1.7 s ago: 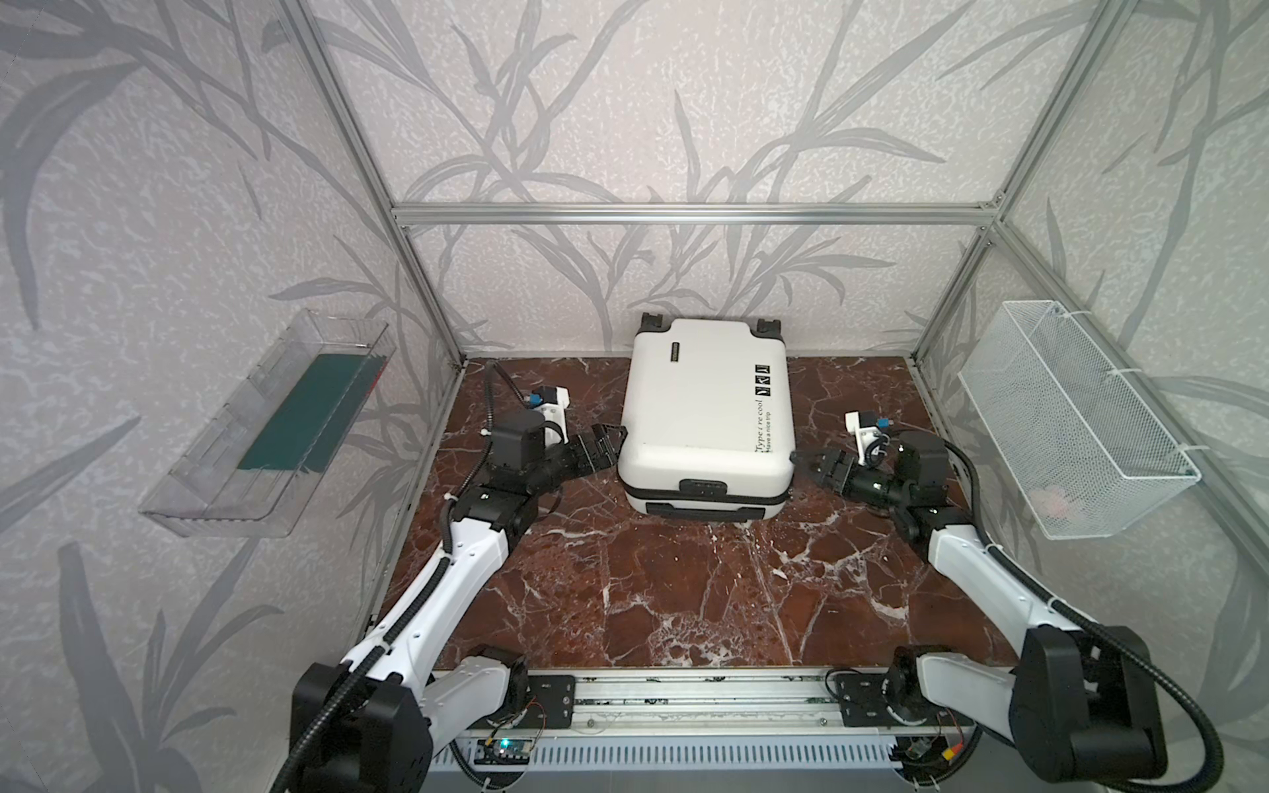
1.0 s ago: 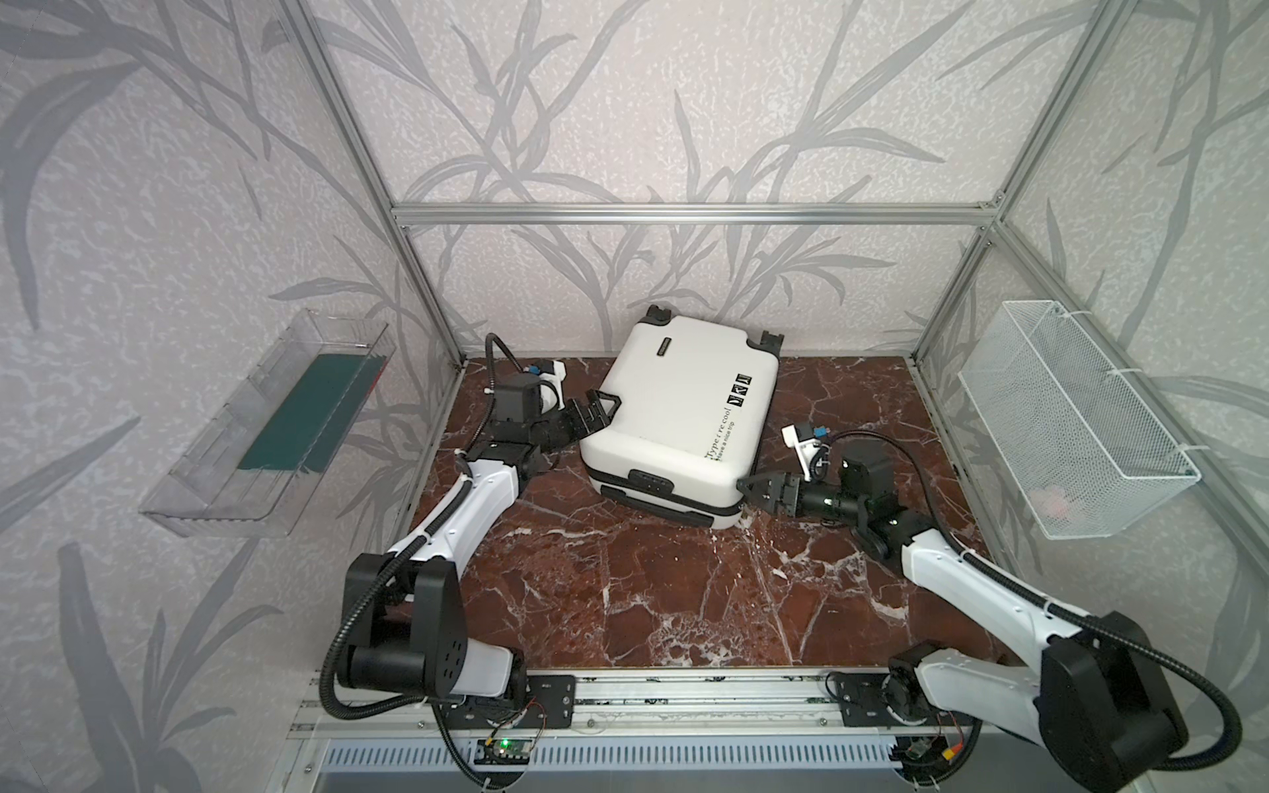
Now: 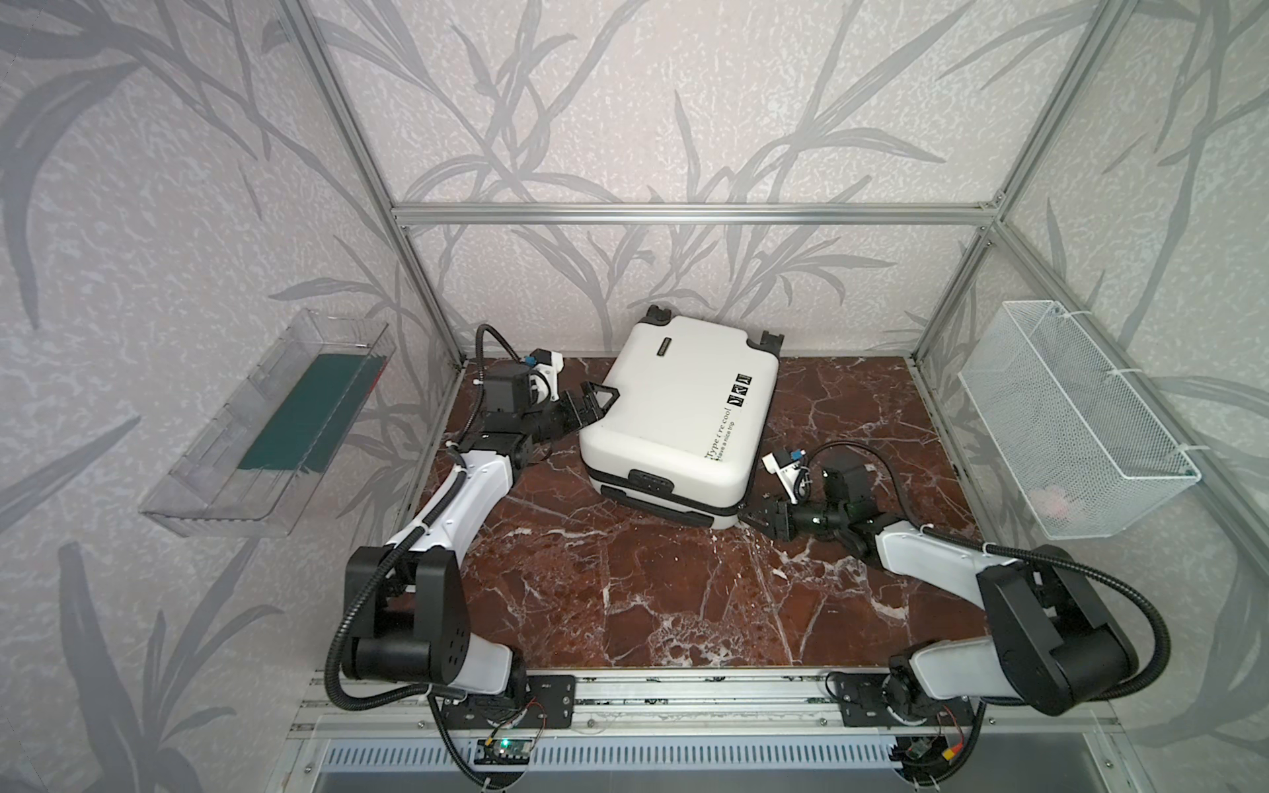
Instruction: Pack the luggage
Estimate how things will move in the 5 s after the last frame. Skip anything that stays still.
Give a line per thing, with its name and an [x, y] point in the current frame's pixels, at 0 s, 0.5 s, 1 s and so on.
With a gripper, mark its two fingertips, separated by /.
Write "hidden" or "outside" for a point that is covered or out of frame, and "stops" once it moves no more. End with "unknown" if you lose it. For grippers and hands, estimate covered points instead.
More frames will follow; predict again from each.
left gripper: [619, 395]/[603, 385] [619, 395]/[603, 385] [620, 395]/[604, 385] [621, 395]/[605, 385] [621, 395]/[607, 387] [623, 412]/[607, 404] [625, 410]/[609, 402] [608, 422]/[593, 414] [602, 472]/[587, 464] [611, 503]/[600, 492] [621, 505]/[612, 496]
right gripper: [740, 517]/[742, 511] [741, 517]/[743, 511] [743, 519]/[745, 513] [746, 521]/[748, 515] [752, 525]/[754, 519] [752, 525]/[754, 519] [740, 539]/[744, 533] stops

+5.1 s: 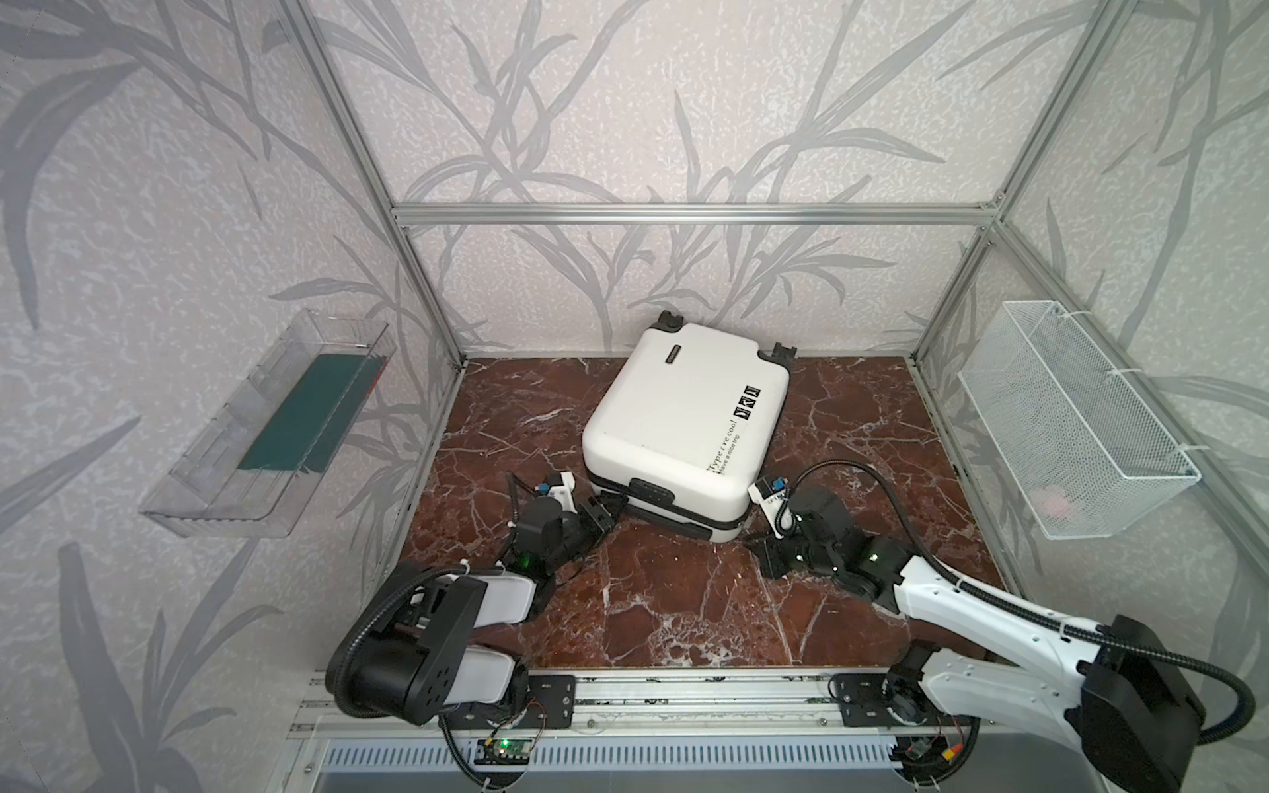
white hard-shell suitcase: [688, 426] [693, 428] [697, 433] [696, 433] [706, 424] [723, 413] stops
left gripper: [623, 504]/[615, 496] [627, 502]/[621, 496] [623, 499]/[617, 493] [625, 501]/[619, 496] [652, 506]/[646, 500] [682, 504]/[676, 498] [671, 504]/[662, 494] [625, 468]/[620, 448] [619, 478]/[615, 459] [613, 488]/[611, 470] [620, 481]/[621, 470]
right gripper: [742, 543]/[746, 537] [743, 546]/[747, 540] [732, 554]/[736, 549] [736, 550]/[740, 544] [767, 525]/[769, 519] [797, 505]/[799, 499] [803, 494]/[805, 488] stops

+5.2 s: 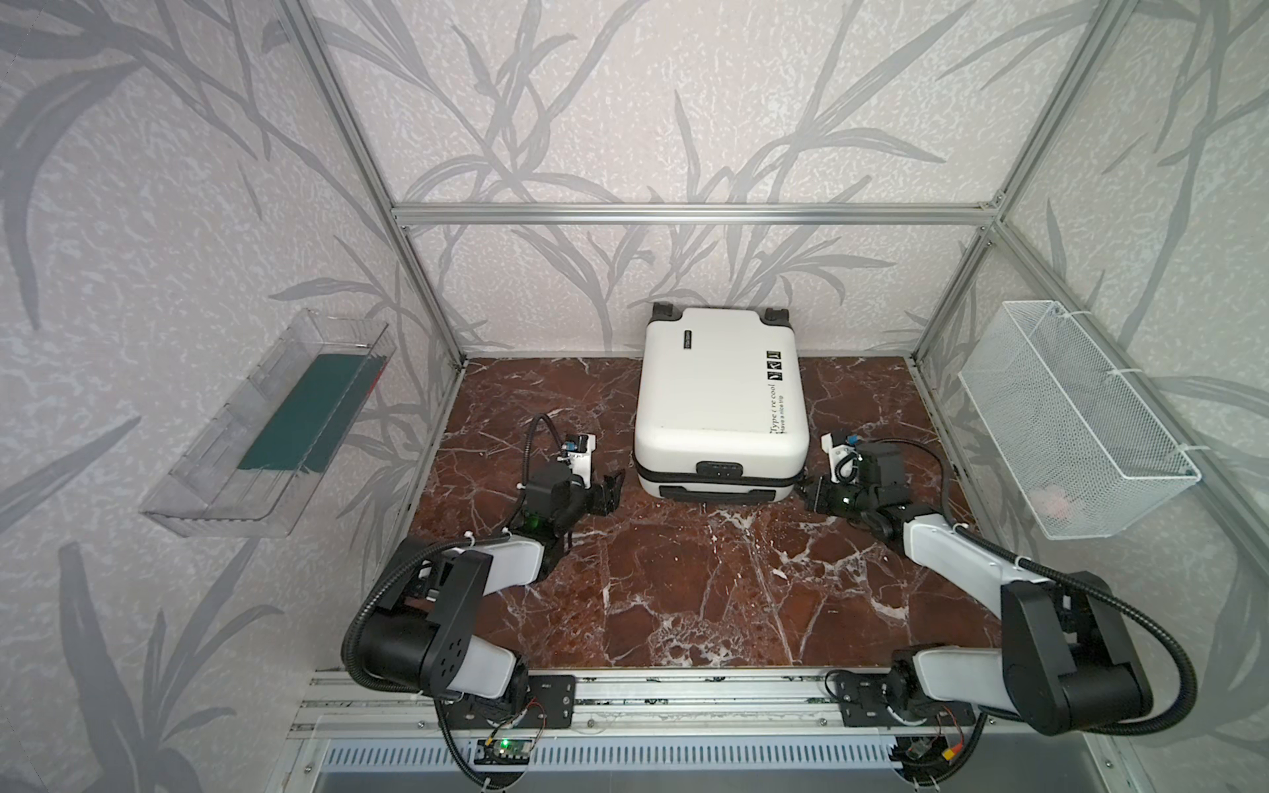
left gripper: [623, 478]/[625, 470] [629, 474]/[630, 468] [634, 471]/[634, 465] [634, 467]/[633, 461] [634, 466]/[632, 460] [633, 466]/[631, 461] [631, 468]/[629, 462] [629, 457]/[627, 451] stops
right gripper: [795, 490]/[797, 484] [795, 490]/[797, 484] [795, 490]/[797, 484] [795, 490]/[797, 484] [795, 490]/[797, 484] [795, 491]/[797, 485] [793, 496]/[795, 490] [780, 510]/[783, 504] [767, 524]/[771, 518] [759, 531]/[763, 525] [754, 535]/[758, 529]

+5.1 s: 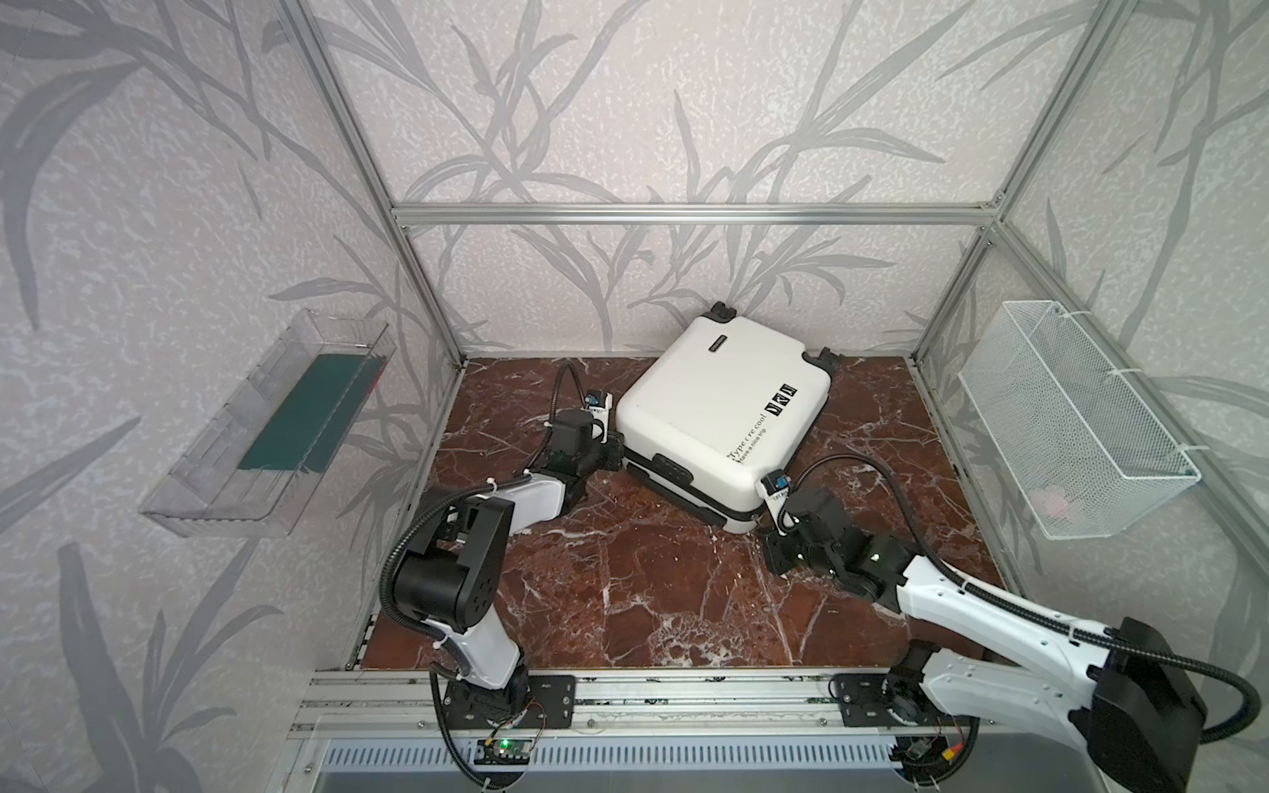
left gripper: [625, 448]/[623, 442] [621, 451]/[619, 445] [620, 459]/[618, 453] [623, 471]/[620, 465] [627, 477]/[623, 471] [632, 480]/[629, 474] [632, 474]/[629, 468] stops
right gripper: [754, 535]/[757, 529] [742, 533]/[746, 527] [750, 519]/[754, 513] [766, 499]/[770, 493] [765, 499]/[769, 493] [776, 507]/[780, 501] [772, 515]/[776, 509] [768, 523]/[772, 517] [760, 530]/[764, 524] stops

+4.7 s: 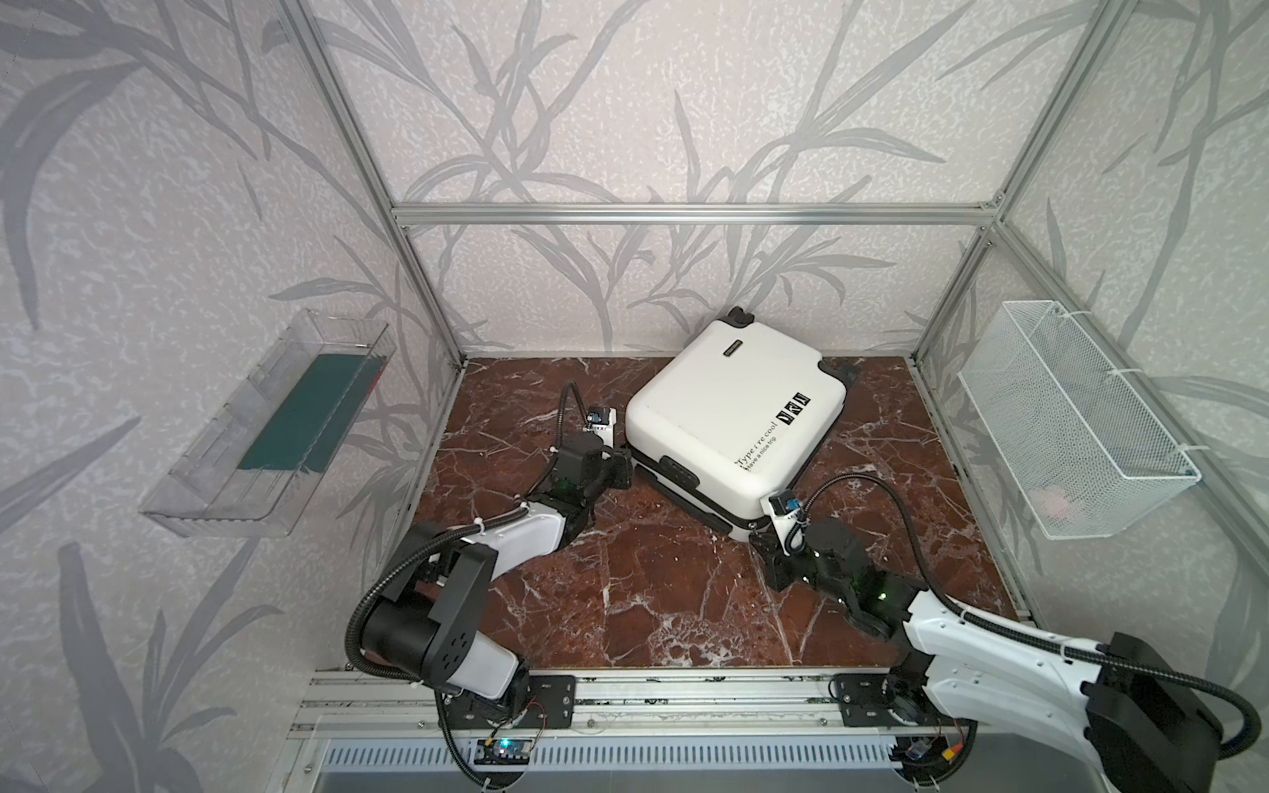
left gripper: [634, 460]/[631, 454] [634, 473]/[631, 465] [638, 483]/[634, 474] [668, 482]/[662, 474] [670, 474]/[664, 468] [672, 472]/[666, 466] [672, 470]/[666, 464] [672, 472]/[666, 466] [672, 475]/[666, 469] [667, 478]/[660, 469] [640, 429]/[636, 413]
right gripper: [749, 539]/[754, 533] [761, 526]/[765, 521] [771, 515]/[775, 510] [771, 515]/[775, 510] [771, 515]/[775, 510] [775, 517]/[779, 511] [765, 527]/[769, 521] [769, 519]/[774, 513] [780, 500]/[789, 492] [805, 477]/[817, 468] [827, 435]/[831, 420]

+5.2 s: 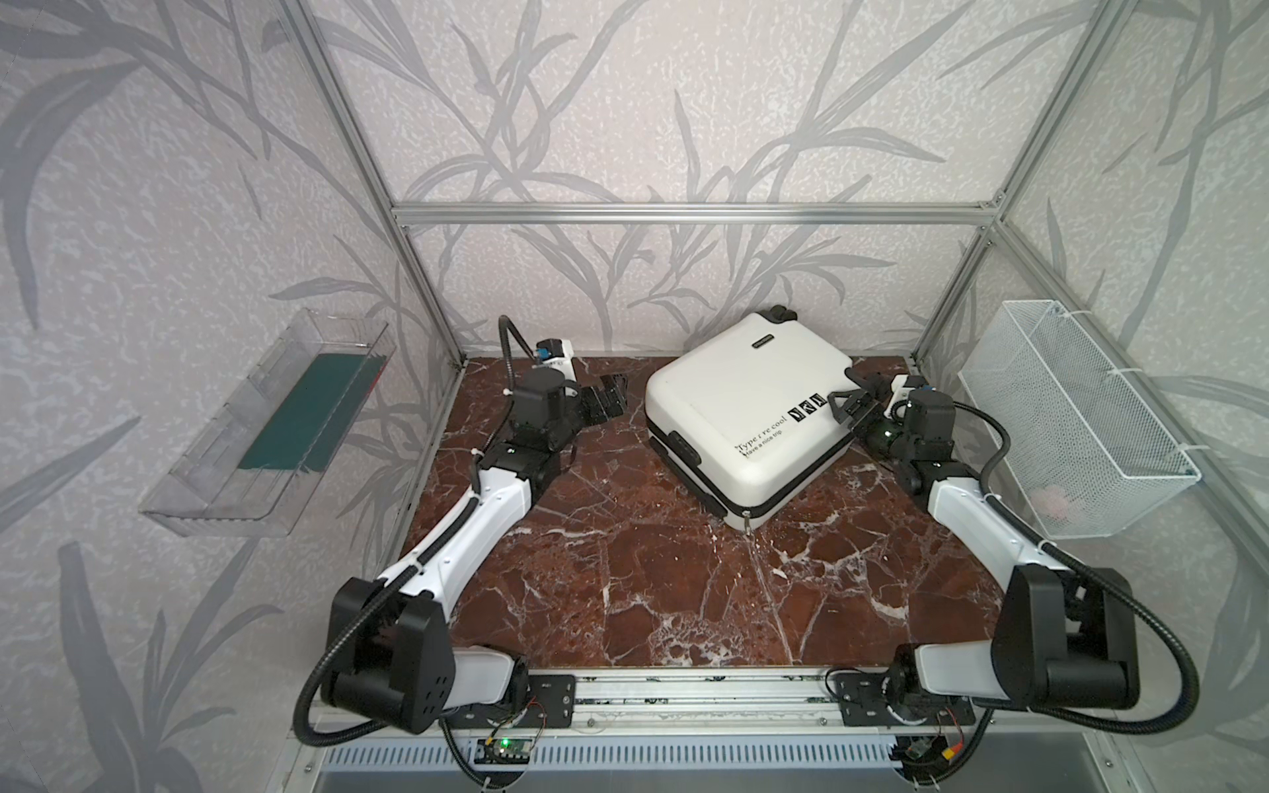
white hard-shell suitcase: [759, 416] [716, 393] stops
left gripper: [625, 395]/[623, 377] [650, 363]/[637, 351] [654, 393]/[638, 385] stops
right gripper: [833, 412]/[831, 395] [785, 359]/[787, 349] [811, 391]/[815, 375] [806, 458]/[812, 447] [783, 473]/[789, 462] [776, 472]/[782, 461] [774, 471]/[780, 460] [773, 470]/[778, 461] [772, 471]/[776, 465] [771, 478]/[775, 472] [771, 486]/[775, 480]

